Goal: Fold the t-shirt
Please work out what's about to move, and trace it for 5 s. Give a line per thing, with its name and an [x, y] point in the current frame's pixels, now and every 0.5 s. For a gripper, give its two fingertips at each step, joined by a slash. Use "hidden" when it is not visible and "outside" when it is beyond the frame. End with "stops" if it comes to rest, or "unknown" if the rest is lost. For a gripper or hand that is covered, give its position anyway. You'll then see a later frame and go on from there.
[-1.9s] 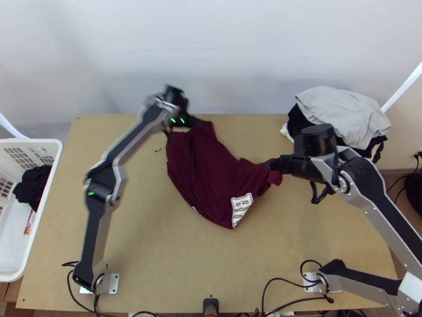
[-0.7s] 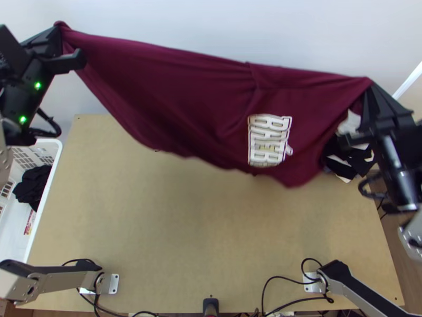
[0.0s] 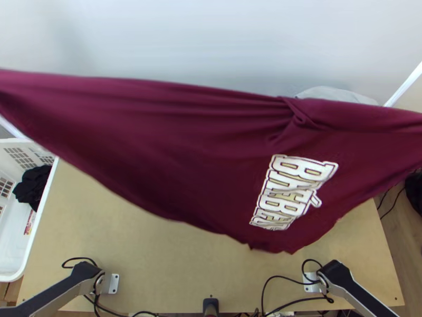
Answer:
maroon t-shirt: [228, 153] [218, 201] [210, 221] [204, 228] [204, 215] [206, 217] [208, 219] stops
robot's left gripper: outside outside/[6, 153] [80, 196]/[89, 195] [106, 175]/[124, 173] [115, 151]/[130, 147] [115, 176]/[138, 174] [126, 202]/[126, 202] [127, 193]/[127, 193] [129, 200]/[129, 200] [138, 201]/[138, 201] [141, 199]/[141, 199]
robot's right gripper: outside [389, 165]/[417, 152] [304, 200]/[321, 194] [280, 187]/[284, 187] [284, 157]/[284, 157] [285, 154]/[285, 154] [275, 148]/[294, 157] [275, 151]/[290, 158] [280, 153]/[285, 155] [273, 149]/[293, 159] [273, 149]/[293, 159]

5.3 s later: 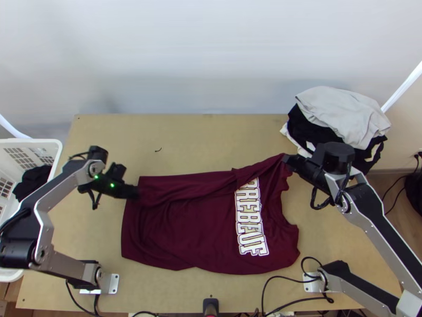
maroon t-shirt: [210, 219] [210, 184] [212, 101] [213, 52] [210, 160] [205, 227] [206, 234] [207, 220] [209, 200] [210, 189] [210, 189]
robot's left gripper: [140, 197]/[140, 197] [103, 123]/[126, 118] [60, 47]/[90, 37] outside outside [68, 172]/[98, 167] [107, 169]/[107, 169] [117, 142]/[117, 142] [121, 126]/[121, 126] [111, 114]/[111, 114] [101, 117]/[101, 117]
robot's right gripper: [275, 149]/[295, 158] [294, 108]/[318, 118] [314, 26]/[346, 33] outside outside [321, 164]/[327, 164] [281, 163]/[302, 168] [271, 135]/[292, 142] [279, 114]/[279, 114] [293, 108]/[293, 108] [307, 168]/[307, 168]

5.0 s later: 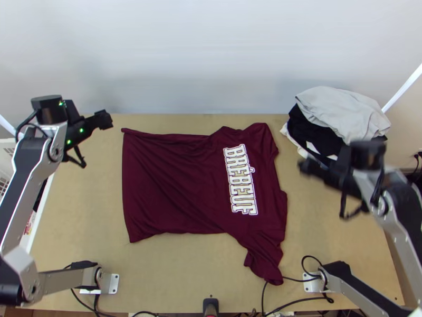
maroon t-shirt: [210, 189] [210, 189] [210, 189] [210, 189] [210, 189] [210, 189] [210, 189] [210, 189] [211, 188] [211, 175] [207, 132]
robot's left gripper: [101, 117]/[101, 117] [106, 127]/[106, 127] [105, 132]/[105, 132] [103, 132]/[103, 132] [115, 193]/[115, 193] [123, 235]/[123, 235] [129, 241]/[129, 241] [137, 242]/[137, 242] [136, 225]/[136, 225] [130, 192]/[130, 192] [97, 129]/[97, 129]
robot's right gripper: [307, 168]/[307, 168] [296, 231]/[296, 231] [287, 231]/[287, 231] [283, 229]/[283, 229] [281, 229]/[281, 229] [281, 228]/[281, 228] [281, 228]/[281, 228] [281, 227]/[281, 227] [283, 220]/[283, 220] [286, 201]/[286, 201] [294, 128]/[294, 128]

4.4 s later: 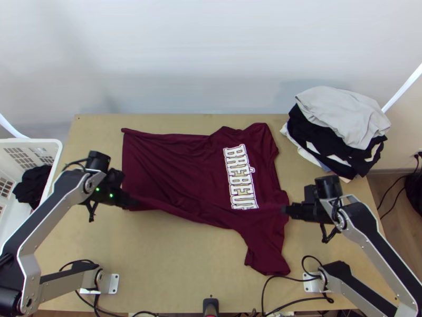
maroon t-shirt: [212, 184] [208, 141] [203, 98] [203, 82] [220, 174] [214, 228] [204, 234] [204, 227] [206, 210] [206, 194] [207, 187]
robot's left gripper: [132, 201]/[132, 201] [105, 139]/[105, 139] [74, 81]/[74, 81] [12, 15]/[12, 15] outside outside [81, 166]/[81, 166] [99, 155]/[99, 155] [106, 139]/[106, 139] [113, 126]/[113, 126] [115, 122]/[115, 122]
robot's right gripper: [285, 209]/[285, 209] [293, 142]/[293, 142] [302, 69]/[302, 69] outside outside outside [298, 175]/[298, 175] [290, 158]/[290, 158] [281, 131]/[281, 131] [277, 121]/[277, 121] [274, 112]/[274, 112]

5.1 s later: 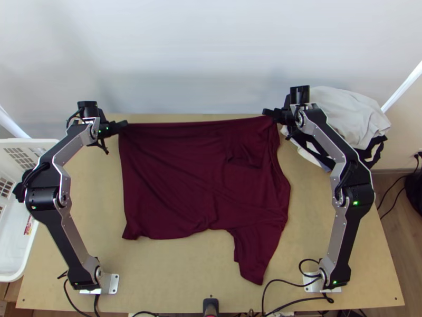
maroon t-shirt: [208, 185] [208, 187] [210, 192] stops
robot's left gripper: [118, 126]/[118, 126] [119, 129]/[119, 129] [121, 150]/[121, 150] [122, 163]/[122, 163] [116, 168]/[116, 168] [116, 180]/[116, 180] [116, 184]/[116, 184] [115, 196]/[115, 196] [117, 233]/[117, 233] [122, 232]/[122, 232] [124, 229]/[124, 229]
robot's right gripper: [275, 114]/[275, 114] [276, 126]/[276, 126] [282, 129]/[282, 129] [283, 149]/[283, 149] [291, 163]/[291, 163] [293, 225]/[293, 225] [282, 233]/[282, 233] stops

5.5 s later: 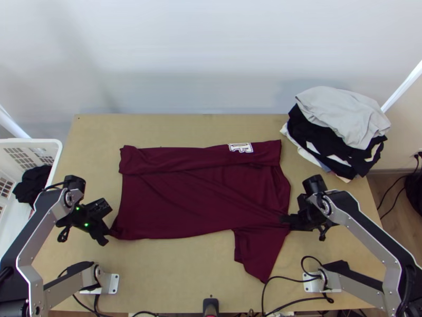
maroon t-shirt: [208, 194] [208, 194] [209, 192] [209, 185] [208, 176] [206, 168] [204, 163] stops
robot's left gripper: [111, 232]/[111, 232] [103, 225]/[113, 246] [103, 209]/[116, 229] [107, 190]/[112, 195] [105, 163]/[116, 172] [103, 138]/[120, 149] [104, 136]/[121, 146] [121, 145]/[121, 145] [109, 156]/[109, 156] [117, 162]/[117, 162] [143, 160]/[143, 160]
robot's right gripper: [289, 227]/[289, 227] [288, 226]/[288, 226] [286, 209]/[286, 209] [286, 189]/[286, 189] [279, 162]/[279, 162] [270, 140]/[270, 140] [268, 133]/[268, 133] [266, 133]/[266, 133] [262, 104]/[262, 104] [274, 95]/[274, 95] [278, 89]/[278, 89]

